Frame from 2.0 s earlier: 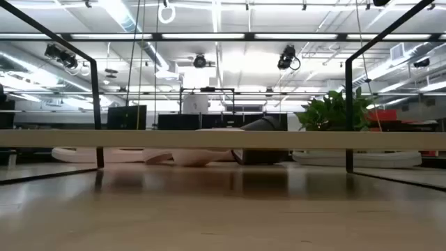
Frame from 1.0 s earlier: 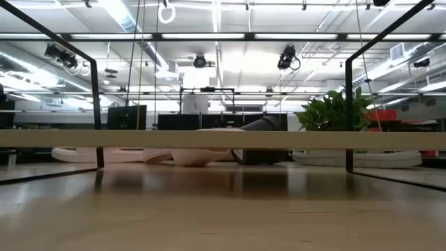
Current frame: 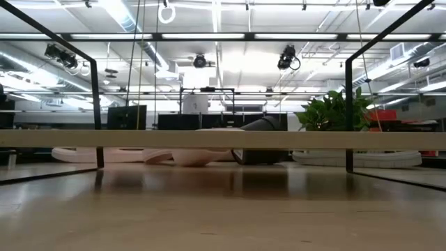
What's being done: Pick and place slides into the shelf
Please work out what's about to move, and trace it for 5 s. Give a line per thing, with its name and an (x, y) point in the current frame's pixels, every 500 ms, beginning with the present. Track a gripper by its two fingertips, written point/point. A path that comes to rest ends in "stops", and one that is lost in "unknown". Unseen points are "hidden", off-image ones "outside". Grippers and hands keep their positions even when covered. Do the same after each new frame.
robot's right gripper: outside outside outside outside outside outside outside outside outside (347, 22)/(348, 24) (347, 69)/(353, 73)

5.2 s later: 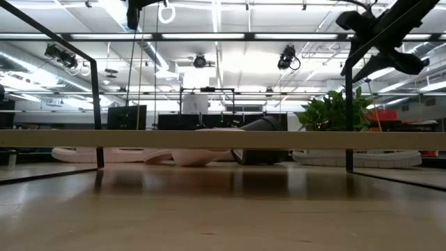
white slide sandal: (357, 153) (357, 153) (357, 153) (357, 153) (357, 153) (357, 153) (357, 153) (357, 153) (357, 153) (360, 151) (372, 137)
robot's right gripper: (340, 76)/(350, 83) (337, 84)/(357, 96) (333, 106)/(359, 115) (325, 112)/(350, 122) (331, 124)/(353, 137) (329, 129)/(347, 144) (330, 130)/(346, 146) (331, 131)/(345, 145) (327, 137)/(340, 150) (330, 145)/(332, 146) (329, 132)/(330, 132)

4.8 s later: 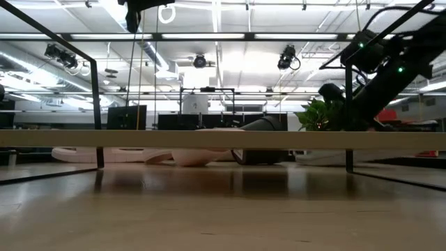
white slide sandal: (364, 148) (385, 120) (331, 55) (273, 12) (263, 22) (300, 22) (332, 20) (352, 39) (361, 62) (361, 79) (368, 87)
robot's left gripper: outside (174, 2)/outside (174, 2)/(174, 0) (173, 6)/(173, 4) (173, 7)/(173, 5) (173, 9)/(173, 7) (174, 6)/(174, 4) (174, 8)/(174, 7) stops
robot's right gripper: (329, 140)/(330, 141) (335, 116)/(336, 116) (309, 40)/(309, 41) outside outside outside outside (328, 11)/(327, 13) (317, 44)/(316, 46) (329, 50)/(329, 52) (349, 56)/(348, 58)

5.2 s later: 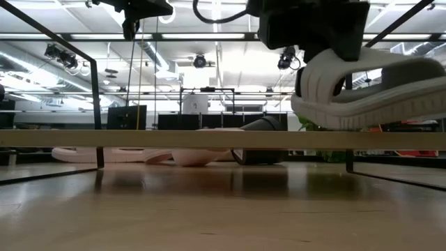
white slide sandal: (371, 91) (372, 95) (372, 100) (373, 104) (375, 104) stops
robot's left gripper: (172, 11)/(172, 8) (172, 10)/(172, 9) (172, 10)/(172, 9) (172, 11)/(172, 8) (172, 10)/(172, 9) (172, 11)/(172, 9) (172, 12)/(172, 9) (171, 15)/(171, 13) (171, 16)/(171, 14) (169, 29)/(170, 27) (164, 36)/(166, 35)
robot's right gripper: (351, 62)/(350, 64) (349, 76)/(348, 79) (348, 76)/(345, 86) (350, 76)/(343, 95) (361, 75)/(349, 105) (381, 66)/(363, 106) (362, 66)/(351, 101) (292, 35)/(294, 62) (248, 35)/(254, 50) (241, 61)/(244, 72) (232, 70)/(236, 80)

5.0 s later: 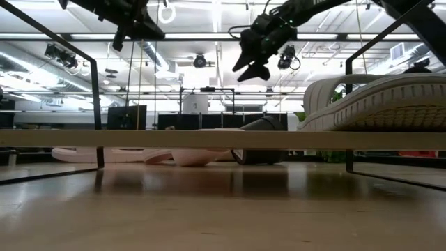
white slide sandal: (223, 145) (223, 145) (223, 145) (223, 145) (223, 145) (223, 145) (223, 145) (223, 145) (223, 145) (220, 142) (224, 106)
robot's right gripper: (232, 70)/(236, 80) (225, 88)/(232, 97) (239, 105)/(248, 109) (239, 109)/(249, 113) (239, 112)/(249, 116) (238, 125)/(249, 129) (239, 128)/(250, 130) (239, 127)/(249, 129) (242, 129)/(251, 131) (241, 135)/(244, 136) (241, 107)/(243, 107)

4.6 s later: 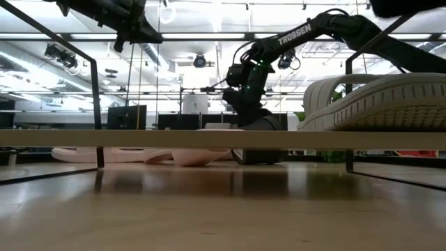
white slide sandal: (220, 141) (225, 98) (250, 49) (242, 10) (221, 3) (200, 4) (178, 5) (172, 3) hidden (160, 6) (183, 18)
robot's left gripper: (163, 41)/(164, 39) (163, 40)/(163, 39) (163, 40)/(163, 40) (167, 34)/(168, 32) (172, 6)/(172, 5) outside outside outside stops
robot's right gripper: (240, 133)/(241, 134) (245, 97)/(246, 97) (272, 40)/(274, 41) outside outside outside outside outside outside outside outside

